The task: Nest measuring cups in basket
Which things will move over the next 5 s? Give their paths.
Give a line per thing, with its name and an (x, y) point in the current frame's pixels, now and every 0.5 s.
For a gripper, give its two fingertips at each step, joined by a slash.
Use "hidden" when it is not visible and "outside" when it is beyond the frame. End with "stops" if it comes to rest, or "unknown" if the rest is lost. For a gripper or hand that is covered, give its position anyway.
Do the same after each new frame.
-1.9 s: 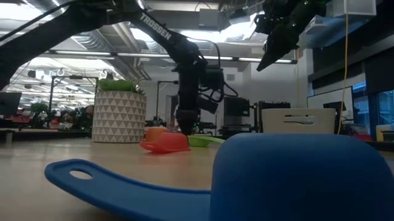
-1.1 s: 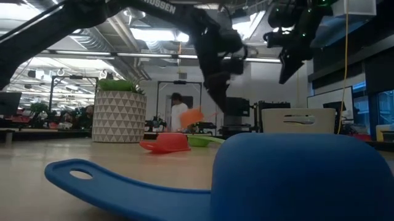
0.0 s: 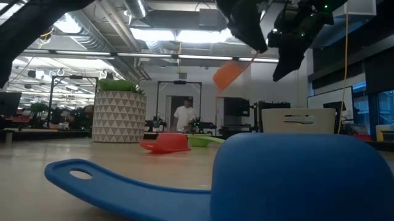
orange measuring cup: (231, 73) (234, 37) (231, 15) (227, 2) (226, 1) (228, 1) (227, 1) (228, 1) (228, 1) (228, 5) (231, 34)
robot's left gripper: (264, 52)/(266, 51) (271, 4)/(275, 2) outside outside outside outside outside outside outside outside outside
robot's right gripper: (273, 78)/(273, 81) (259, 49)/(256, 60) (257, 26)/(246, 43) (237, 11)/(225, 28) outside/(227, 17) (231, 5)/(218, 22) outside/(214, 7) outside/(216, 2) (217, 2)/(216, 3) (216, 12)/(215, 13) (222, 49)/(221, 50)

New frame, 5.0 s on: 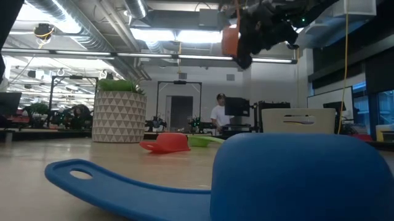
orange measuring cup: (231, 36) (246, 59) (264, 72) (283, 81) (299, 91) (299, 103) (299, 114) (298, 124) stops
robot's left gripper: outside (215, 8)/outside (188, 54)/(187, 51) (175, 82)/(175, 79) stops
robot's right gripper: (223, 51)/(223, 52) (244, 80)/(244, 80) (261, 86)/(261, 87) (290, 84)/(289, 84) (288, 102)/(286, 102) (287, 114)/(285, 114) (286, 117)/(284, 117) (288, 118)/(280, 118) (290, 115)/(281, 115) (272, 82)/(266, 84) (264, 60)/(257, 66)

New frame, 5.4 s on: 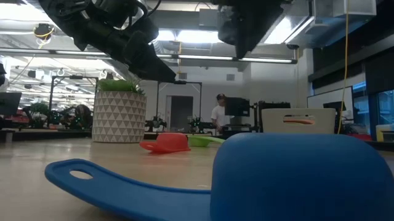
robot's right gripper: (250, 51)/(241, 58) (246, 39)/(236, 50) (232, 29)/(224, 43) outside outside outside outside outside outside/(246, 39) (342, 68)/(253, 117) (359, 128)/(243, 137)

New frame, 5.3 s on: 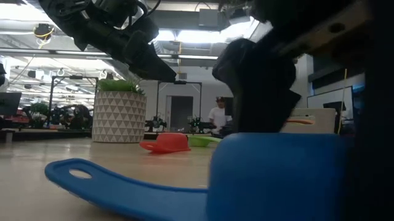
blue measuring cup: (253, 184) (269, 144) (285, 104) (302, 56) (264, 59) (218, 44) (187, 28) (187, 28) (185, 29) stops
robot's left gripper: (176, 80)/(176, 76) (176, 80)/(176, 76) (176, 79)/(177, 75) (177, 78)/(178, 74) (176, 61)/(167, 52) (168, 48)/(161, 50) (167, 49)/(163, 53) (166, 50)/(164, 52) (163, 52)/(163, 52) stops
robot's right gripper: outside/(243, 176) (303, 197)/(236, 167) (343, 115)/(266, 127) (353, 23)/(301, 60) (287, 38)/(273, 71) (207, 19)/(218, 54) (189, 1)/(200, 39) (189, 1)/(200, 40) (189, 0)/(200, 40) (188, 0)/(199, 40) outside/(196, 45)

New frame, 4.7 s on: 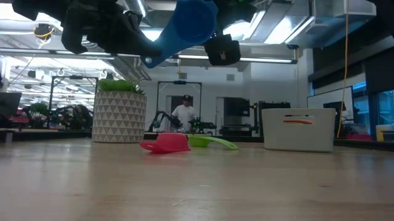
blue measuring cup: (185, 29) (184, 31) (183, 32) (182, 33) (182, 30) (183, 27) (183, 28) (184, 29) (198, 26) (248, 45) (298, 63)
robot's left gripper: (163, 53)/(163, 53) (163, 53)/(163, 53) (163, 52)/(163, 52) (168, 40)/(168, 40) (170, 34)/(170, 34) (171, 34)/(171, 33) (171, 33)/(171, 33) (170, 34)/(171, 33) (170, 37)/(171, 31) (169, 40)/(170, 32) (169, 42)/(170, 33)
robot's right gripper: (187, 0)/(198, 40) (183, 3)/(195, 49) outside/(202, 22) outside outside/(209, 9) (189, 12)/(196, 22) (192, 18)/(196, 22) (193, 24)/(193, 25) (201, 23)/(201, 24) (268, 40)/(267, 41) (285, 58)/(283, 59)

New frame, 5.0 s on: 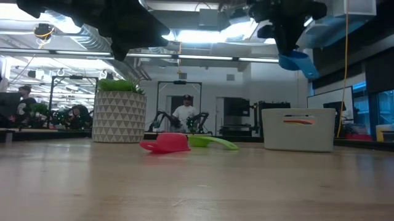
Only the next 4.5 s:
blue measuring cup: (298, 63) (295, 81) (294, 98) (294, 108) (294, 109) (294, 116) (295, 122) stops
robot's left gripper: (169, 42)/(170, 33) (168, 43)/(169, 35) (168, 43)/(169, 35) (167, 47)/(167, 39) (165, 49)/(166, 42) (165, 49)/(166, 42) (165, 49)/(166, 42) (165, 49)/(165, 38) (168, 64)/(162, 59) (153, 111)/(139, 119)
robot's right gripper: (285, 58)/(283, 59) (279, 75)/(277, 76) (277, 93)/(275, 94) (278, 106)/(276, 106) (278, 107)/(276, 108) (279, 106)/(275, 108) (279, 106)/(274, 108) (280, 78)/(277, 80) (286, 24)/(282, 29) (273, 43)/(269, 49)

